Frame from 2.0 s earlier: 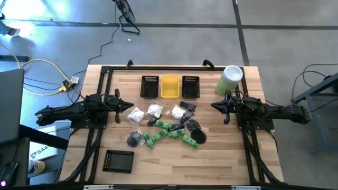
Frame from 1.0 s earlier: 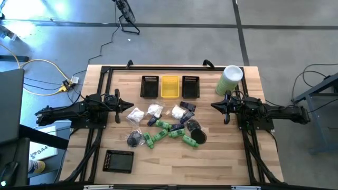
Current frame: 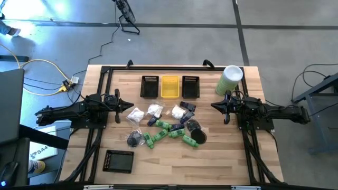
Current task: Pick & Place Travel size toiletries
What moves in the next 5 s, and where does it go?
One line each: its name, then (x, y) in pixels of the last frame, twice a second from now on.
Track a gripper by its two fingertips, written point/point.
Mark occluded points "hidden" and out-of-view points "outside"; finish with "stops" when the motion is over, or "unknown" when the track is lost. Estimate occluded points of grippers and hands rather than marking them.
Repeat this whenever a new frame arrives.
robot's left gripper: (134, 105)/(134, 105) (134, 105)/(134, 105) (134, 105)/(134, 105) (134, 103)/(134, 103) (133, 100)/(133, 100) (133, 99)/(133, 99) (133, 100)/(133, 100) (135, 99)/(135, 99) (139, 99)/(139, 99) (144, 100)/(144, 100) (141, 111)/(141, 111)
robot's right gripper: (211, 105)/(211, 105) (211, 105)/(211, 105) (212, 102)/(212, 102) (211, 98)/(211, 98) (207, 92)/(207, 92) (208, 82)/(208, 82) (208, 79)/(208, 79) stops

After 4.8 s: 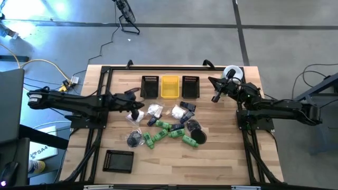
robot's left gripper: (144, 106)/(144, 106) (135, 115)/(135, 115) (132, 114)/(132, 114) (128, 111)/(131, 116) (126, 111)/(133, 117) (122, 111)/(129, 117) (124, 115)/(131, 120) (125, 114)/(132, 118) (128, 115)/(133, 118) (128, 116)/(131, 118) (128, 116)/(130, 118)

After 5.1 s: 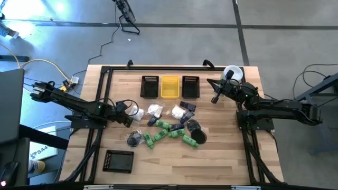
white item in clear plastic bag: (136, 113) (140, 112) (142, 111) (143, 110) (147, 108) (147, 101) (146, 96) (147, 90) (147, 84) (150, 83) (152, 82)
robot's left gripper: (128, 116)/(130, 117) (132, 115)/(132, 115) (136, 114)/(136, 114) (136, 114)/(136, 114) (139, 112)/(139, 112) (142, 104)/(142, 104) (142, 102)/(142, 102) (141, 96)/(141, 96) (142, 89)/(142, 89) (142, 86)/(142, 86) (145, 87)/(145, 87)

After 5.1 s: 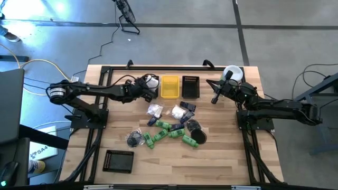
robot's left gripper: (145, 87)/(145, 87) (142, 85)/(145, 87) (144, 83)/(148, 86) (151, 86)/(152, 87) (153, 86)/(154, 87) (154, 87)/(154, 88) (161, 95)/(161, 95) (163, 104)/(162, 105) (162, 106)/(162, 106) (162, 103)/(162, 104) (162, 101)/(162, 104)

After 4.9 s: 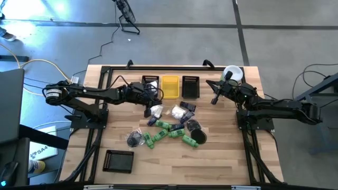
robot's left gripper: (162, 102)/(162, 103) (162, 98)/(162, 107) (162, 97)/(163, 107) (159, 104)/(158, 114) (161, 115)/(160, 124) (161, 118)/(160, 128) (160, 118)/(159, 127) (161, 120)/(160, 129) stops

